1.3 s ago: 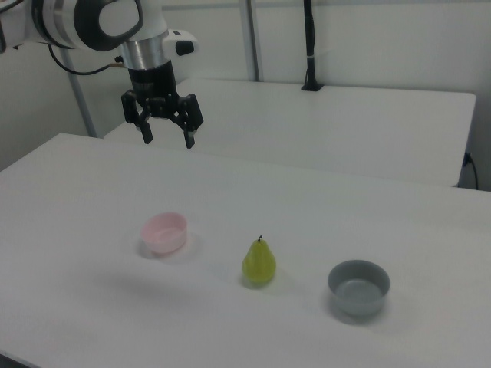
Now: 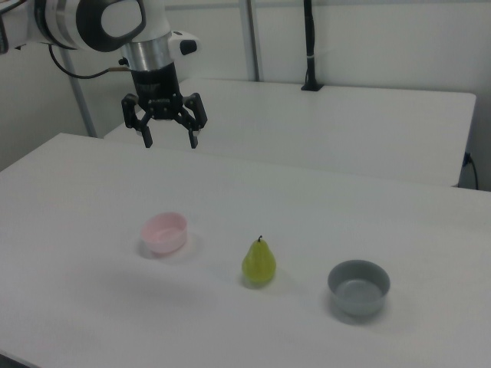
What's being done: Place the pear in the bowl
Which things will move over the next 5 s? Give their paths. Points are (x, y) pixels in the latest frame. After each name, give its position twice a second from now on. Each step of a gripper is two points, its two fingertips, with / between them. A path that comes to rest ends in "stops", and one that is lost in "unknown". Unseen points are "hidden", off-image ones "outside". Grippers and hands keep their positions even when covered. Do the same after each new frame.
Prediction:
green pear: (259, 263) (259, 263) (259, 263) (259, 263) (259, 261) (258, 259) (235, 226) (212, 194) (187, 167) (157, 158) (151, 186)
gripper: (194, 146)/(152, 146) (223, 161)/(180, 161) (266, 201)/(223, 199) (280, 239)/(241, 235) (279, 263)/(242, 259) (274, 268)/(247, 263) (262, 244)/(233, 239) (235, 197)/(205, 190) (205, 176)/(176, 169) (172, 165)/(145, 159) (164, 198)/(139, 192)

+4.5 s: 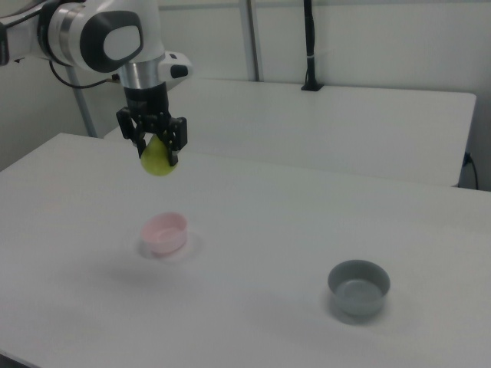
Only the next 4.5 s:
green pear: (157, 156) (151, 184) (153, 204) (157, 217) (159, 223) (159, 225) stops
gripper: (174, 164)/(146, 158) (164, 196)/(139, 191) (167, 211)/(143, 206) (171, 223)/(148, 219) (174, 228)/(148, 224) (179, 220)/(148, 216) (172, 194)/(140, 188) (165, 165)/(131, 158) (177, 155)/(142, 149) (197, 146)/(160, 141)

